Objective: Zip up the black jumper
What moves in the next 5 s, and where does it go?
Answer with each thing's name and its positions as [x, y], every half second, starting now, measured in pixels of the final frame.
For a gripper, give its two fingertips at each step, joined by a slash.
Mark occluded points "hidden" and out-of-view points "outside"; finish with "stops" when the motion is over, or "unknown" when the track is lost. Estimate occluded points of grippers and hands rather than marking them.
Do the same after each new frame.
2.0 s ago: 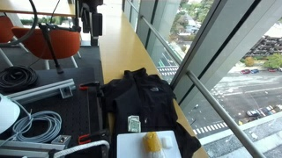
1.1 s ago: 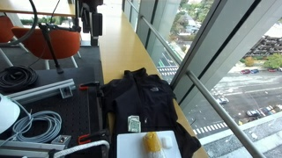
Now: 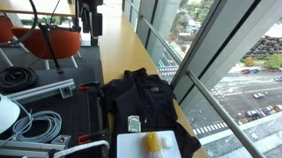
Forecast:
gripper: [94, 45]/[87, 34] [94, 45]/[87, 34] [94, 45]/[87, 34] [113, 63]/[102, 53] [129, 84]/[117, 73] [140, 104]/[129, 90] [150, 114]/[139, 101] [152, 117]/[143, 105] [148, 119]/[140, 106] [146, 124]/[139, 110] [146, 125]/[140, 110]

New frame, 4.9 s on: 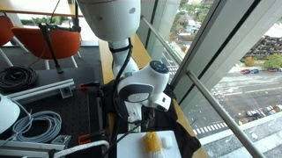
zipper pull: hidden hidden hidden hidden [146, 121] [144, 117] [140, 109] [136, 101] [137, 101] [137, 98] [136, 90]
gripper: [146, 125]/[139, 111] [149, 124]/[143, 110] [149, 124]/[143, 111] [147, 121]/[145, 115] [146, 117]/[145, 116] [143, 114]/[142, 113] [138, 101]/[137, 100] [134, 97]/[133, 97] [137, 98]/[136, 98] [138, 95]/[137, 94] [136, 87]/[135, 87]

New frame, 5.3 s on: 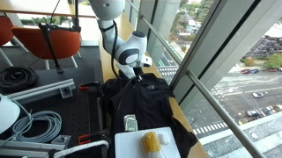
zipper pull: [135, 86] [134, 80] [133, 75] [131, 71] hidden hidden hidden hidden hidden hidden hidden
gripper: [135, 83]/[134, 83] [135, 76]/[134, 76] [134, 72]/[133, 72] [131, 70]/[131, 70] [132, 67]/[132, 66] [133, 66]/[132, 65] [135, 64]/[130, 61] [137, 71]/[128, 65] [134, 83]/[125, 75] [139, 91]/[130, 80] [143, 86]/[134, 73]

